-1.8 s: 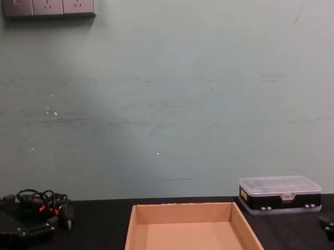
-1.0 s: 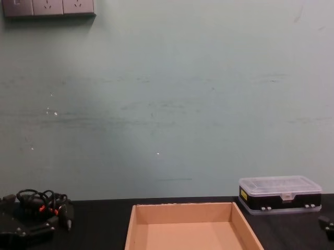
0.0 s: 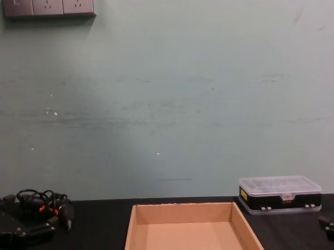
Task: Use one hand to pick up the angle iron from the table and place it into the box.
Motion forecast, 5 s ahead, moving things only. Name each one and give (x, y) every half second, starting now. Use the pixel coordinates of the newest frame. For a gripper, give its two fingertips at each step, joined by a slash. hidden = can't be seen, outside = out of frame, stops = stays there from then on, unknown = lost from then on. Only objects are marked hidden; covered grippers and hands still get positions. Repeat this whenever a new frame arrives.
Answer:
robot's right gripper: (323, 223)/outside (322, 223)/outside (328, 208)/outside (329, 213)/outside outside outside outside outside outside outside outside

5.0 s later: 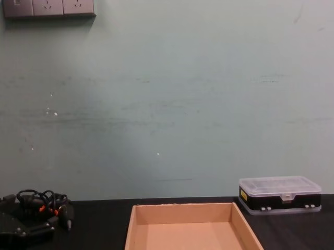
silver metal angle bracket: hidden hidden hidden (303, 246) (330, 193) (325, 196) (278, 207) (243, 212) (224, 214) (220, 227) (221, 237)
robot's right gripper: outside outside outside outside (307, 202)/(324, 190) (301, 206)/(318, 195) (254, 221)/(270, 210) (225, 217)/(241, 206) (206, 221)/(221, 211) (203, 236)/(217, 226) (207, 238)/(223, 227)

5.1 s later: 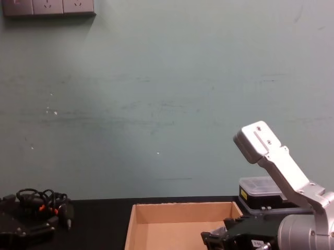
robot's right gripper: (206, 238)/(224, 226) (201, 236)/(233, 215) (211, 220)/(245, 200) (239, 207)/(275, 186) (232, 240)/(265, 206) outside outside outside outside outside outside

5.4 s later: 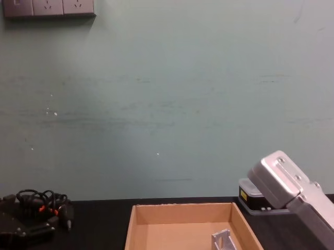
silver metal angle bracket: hidden hidden (229, 249) (252, 237) (237, 217) (214, 222) (192, 227) (179, 231) (182, 235) (184, 239) (182, 243)
robot's right gripper: outside outside outside (242, 240)/(246, 237) (228, 218)/(232, 215) (194, 207)/(198, 204) (174, 221)/(178, 219) (172, 236)/(176, 233) (177, 239)/(181, 237) (179, 241)/(183, 238) (176, 244)/(184, 239)

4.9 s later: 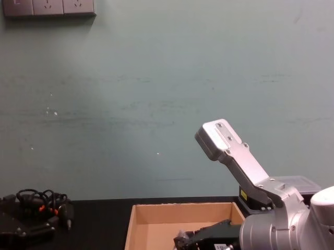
robot's right gripper: (178, 243)/(184, 240) (168, 243)/(189, 230) (164, 240)/(200, 219) (182, 209)/(218, 189) (200, 205)/(236, 179) outside/(213, 227) outside outside outside outside outside

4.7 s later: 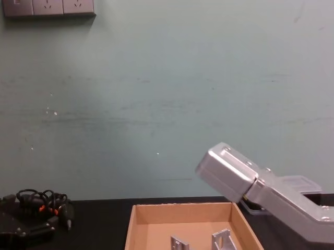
silver metal angle bracket: hidden hidden hidden hidden (219, 213) (239, 205) (251, 195) (234, 191) (210, 196) (201, 203) (200, 211)
robot's right gripper: outside outside outside outside (207, 214)/(211, 210) (247, 189)/(250, 186) (260, 179)/(263, 176) (235, 181)/(239, 179) (209, 185)/(212, 184) (202, 190)/(206, 189) (202, 203)/(205, 202)

